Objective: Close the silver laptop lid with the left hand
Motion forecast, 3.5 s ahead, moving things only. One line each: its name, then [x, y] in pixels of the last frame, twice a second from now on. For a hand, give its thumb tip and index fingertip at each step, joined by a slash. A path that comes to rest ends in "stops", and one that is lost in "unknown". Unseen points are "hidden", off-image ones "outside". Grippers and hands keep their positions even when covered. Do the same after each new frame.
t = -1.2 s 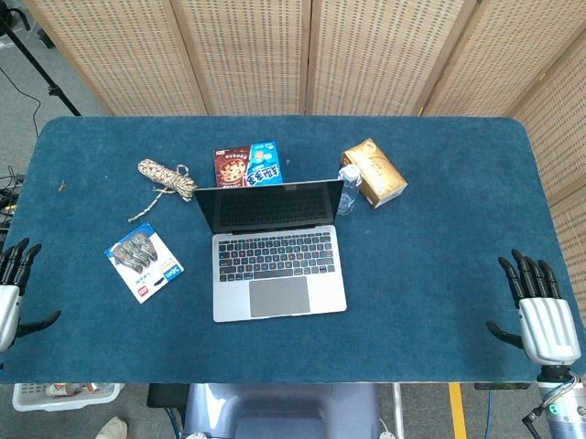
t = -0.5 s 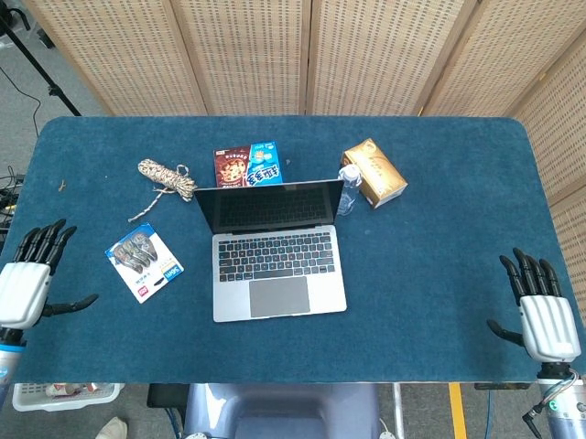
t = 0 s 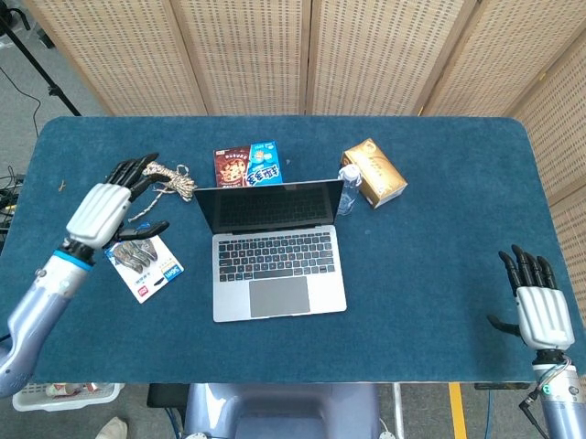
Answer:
silver laptop: [275, 249] [275, 249] [275, 250] [275, 256] [276, 267] [277, 273] stops
left robot hand: [168, 223]/[169, 178] [235, 203]/[235, 172] [262, 203]/[260, 181] [269, 213]/[262, 197] [270, 233]/[259, 224] [271, 262]/[261, 252] [271, 280]/[261, 270] [270, 286]/[259, 279]

